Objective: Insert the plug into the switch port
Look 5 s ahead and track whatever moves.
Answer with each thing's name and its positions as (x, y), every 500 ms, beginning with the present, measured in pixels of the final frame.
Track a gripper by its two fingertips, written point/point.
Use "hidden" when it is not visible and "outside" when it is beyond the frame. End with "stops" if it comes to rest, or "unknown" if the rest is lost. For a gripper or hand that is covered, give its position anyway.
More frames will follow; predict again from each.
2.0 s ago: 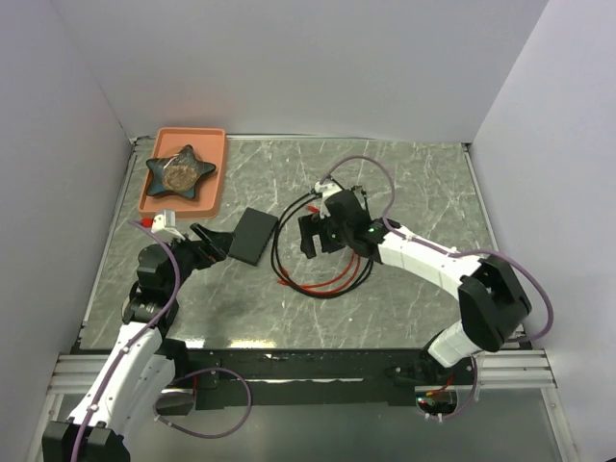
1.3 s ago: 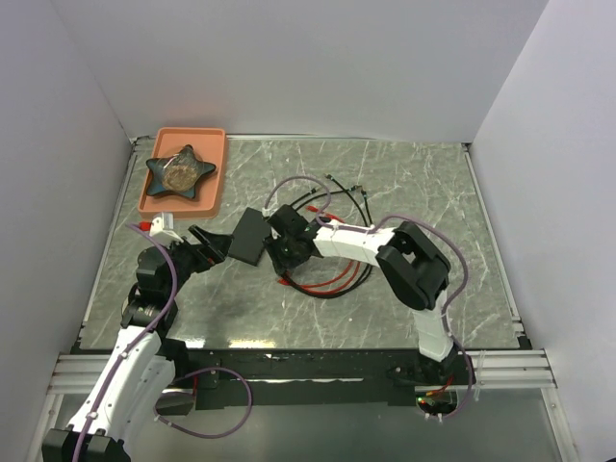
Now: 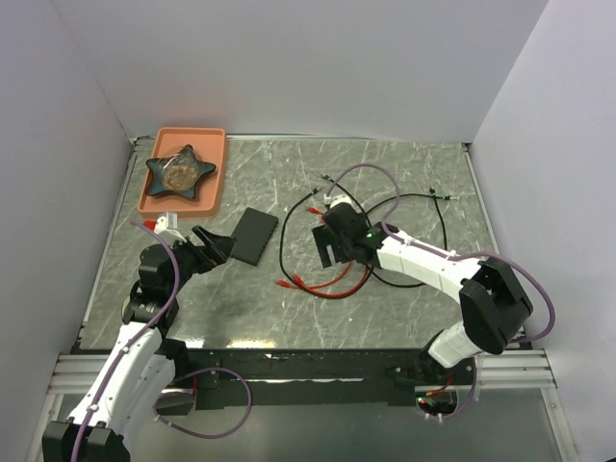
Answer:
red ethernet cable: (329, 258) (329, 258) (329, 258) (329, 258) (329, 258) (329, 258) (329, 258) (329, 258) (302, 252) (326, 250) (336, 251)
red ethernet cable: (341, 265) (341, 265) (341, 265) (341, 265) (341, 265) (341, 265) (341, 265) (341, 265) (342, 248) (353, 250) (344, 262)
black ethernet cable: (407, 234) (407, 234) (407, 234) (408, 234) (412, 231) (421, 229) stops
black ethernet cable: (326, 241) (326, 241) (326, 241) (332, 237) (362, 221) (383, 228) stops
robot's left gripper: (213, 246)/(234, 238) (214, 248)/(235, 240) (212, 249)/(234, 240) (212, 249)/(234, 241) (212, 249)/(234, 241) (212, 250)/(234, 241) (212, 250)/(234, 242) (212, 251)/(235, 242) (212, 251)/(235, 242) (212, 249)/(234, 241) (230, 250)/(248, 248)
robot's right gripper: (327, 257)/(355, 247) (287, 282)/(309, 268) (277, 275)/(293, 265) (287, 270)/(287, 270) (337, 223)/(337, 223) (307, 256)/(334, 243) (295, 283)/(309, 274) (302, 277)/(302, 277) (327, 213)/(327, 213) (342, 219)/(342, 219) (304, 274)/(304, 274)

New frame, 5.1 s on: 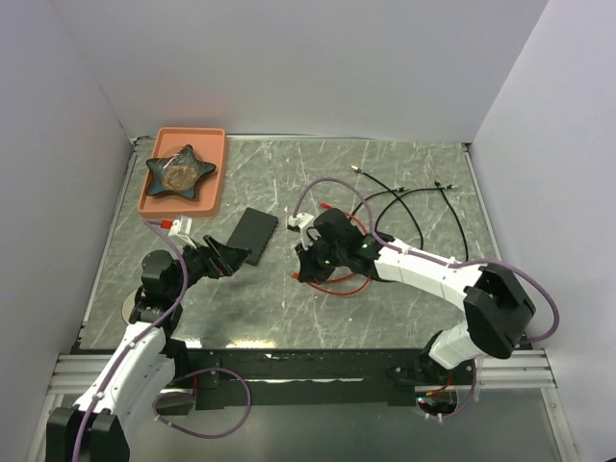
red ethernet cable: (337, 251) (334, 252) (331, 250) (330, 249) (329, 248) (329, 248) (329, 246) (329, 242) (329, 240) stops
red ethernet cable: (343, 264) (333, 262) (328, 261) (323, 262) (320, 261) (319, 260) (324, 256) (332, 248) (339, 244) (335, 241) (327, 238)
black ethernet cable: (383, 228) (383, 228) (383, 228) (383, 228) (383, 228) (383, 228) (384, 227) (386, 225) (396, 220) stops
robot's left gripper: (233, 250)/(250, 249) (250, 253)/(261, 258) (267, 262)/(276, 269) (274, 260)/(281, 266) (282, 261)/(282, 262) (282, 261)/(282, 261) (279, 260)/(283, 263) (252, 243)/(271, 247) (224, 232)/(254, 223) (220, 236)/(248, 227) (226, 233)/(251, 225)
robot's right gripper: (301, 277)/(301, 277) (287, 276)/(287, 276) (285, 270)/(285, 270) (284, 272)/(284, 272) (284, 271)/(285, 269) (285, 274)/(286, 271) (287, 272)/(287, 272) (299, 241)/(299, 241) (305, 252)/(305, 252) (293, 242)/(293, 242) (287, 253)/(287, 253)

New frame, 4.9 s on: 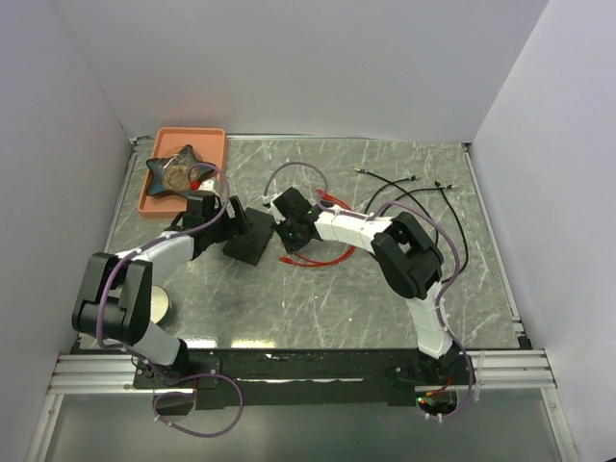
red ethernet cable: (325, 239) (323, 239) (320, 240) (317, 241) (316, 240) stops
red ethernet cable: (328, 238) (325, 239) (322, 240) (318, 241) (317, 240) stops
robot's left gripper: (224, 233)/(251, 225) (229, 236)/(252, 229) (230, 238)/(252, 231) (232, 238)/(253, 232) (232, 238)/(253, 232) (232, 238)/(253, 232) (233, 239)/(252, 235) (235, 241)/(253, 237) stops
robot's right gripper: (290, 250)/(290, 250) (282, 259)/(282, 259) (276, 264)/(276, 264) (275, 262)/(275, 262) (275, 259)/(275, 259) (274, 260)/(274, 260) stops

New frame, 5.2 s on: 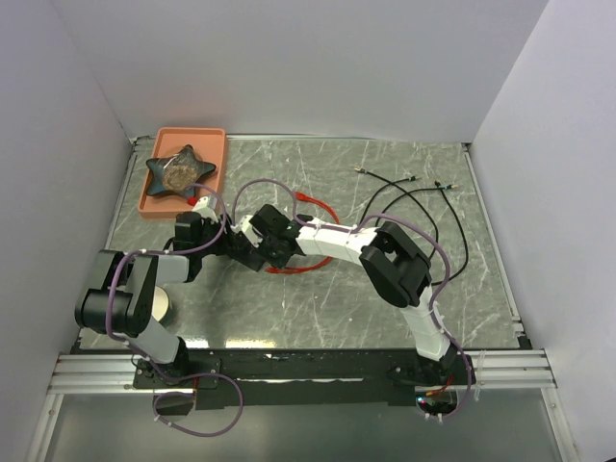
red ethernet cable: (313, 238) (312, 238) (311, 237) (309, 234) (306, 232) (306, 231) (307, 231) (304, 229) stops
red ethernet cable: (314, 238) (313, 238) (312, 237) (310, 234) (308, 233) (307, 232) (308, 232) (306, 230) (303, 228) (310, 233) (337, 232)
robot's left gripper: (238, 240)/(251, 237) (240, 239)/(251, 237) (239, 239)/(251, 236) (228, 241)/(250, 234) (219, 230)/(244, 223) (220, 254)/(242, 247) stops
robot's right gripper: (274, 264)/(274, 264) (273, 263)/(273, 263) (273, 261)/(273, 261) (269, 259)/(270, 257) (259, 257)/(269, 244) (265, 270)/(275, 257) (262, 272)/(271, 260) (261, 270)/(270, 258) (263, 261)/(269, 254) (275, 269)/(275, 269) (325, 205)/(325, 205)

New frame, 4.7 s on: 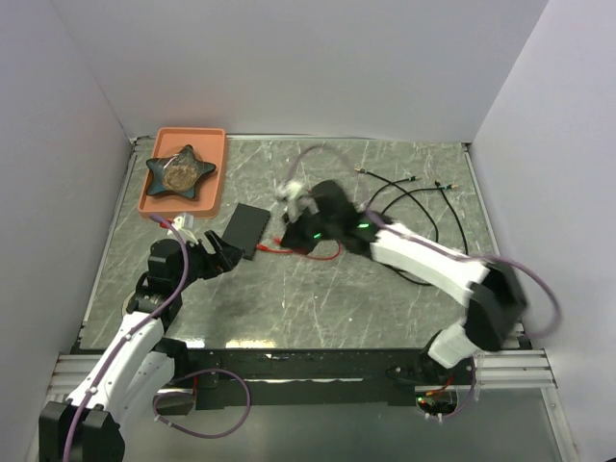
red ethernet cable: (304, 225) (306, 226) (305, 225) (302, 224) (300, 223) (300, 223) (300, 223) (300, 223) (300, 223) (299, 230) (300, 246)
red ethernet cable: (318, 234) (355, 230) (358, 231) (356, 243) (343, 255) (329, 256) (334, 245) (336, 231) (334, 227) (325, 234) (322, 249)
robot's left gripper: (222, 257)/(243, 250) (221, 257)/(243, 250) (221, 257)/(243, 250) (223, 256)/(243, 250) (244, 250)/(256, 253) (270, 262)/(278, 268) (265, 251)/(277, 256) (251, 228)/(271, 224) (231, 229)/(253, 222) (221, 225)/(243, 217) (211, 228)/(233, 219)
robot's right gripper: (283, 243)/(283, 243) (360, 196)/(360, 196) (368, 193)/(368, 193) (346, 222)/(346, 222) (304, 260)/(304, 260) (288, 268)/(288, 268) (294, 257)/(294, 257) (292, 235)/(292, 235) (280, 235)/(280, 235) (275, 252)/(275, 252) (279, 274)/(279, 274)

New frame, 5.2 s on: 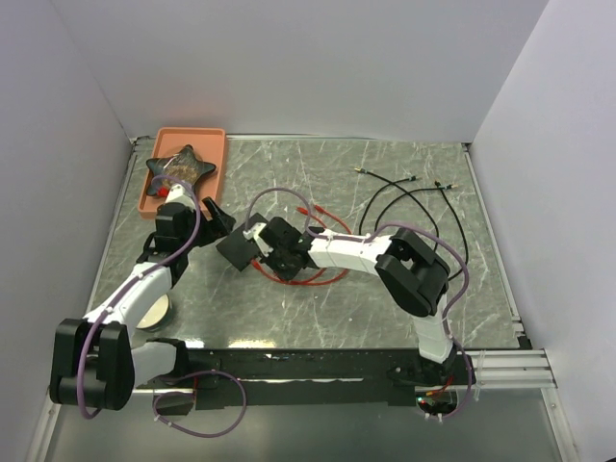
black network switch: (244, 242) (244, 242) (248, 246) (258, 258) stops
red ethernet cable: (301, 252) (301, 252) (305, 252) (315, 250) stops
robot's left gripper: (210, 228)/(233, 219) (223, 220)/(245, 212) (238, 233)/(257, 226) (242, 249)/(261, 241) (239, 251)/(259, 243) (239, 254)/(258, 245) (240, 254)/(259, 245) (241, 253)/(259, 245) (241, 252)/(259, 244) stops

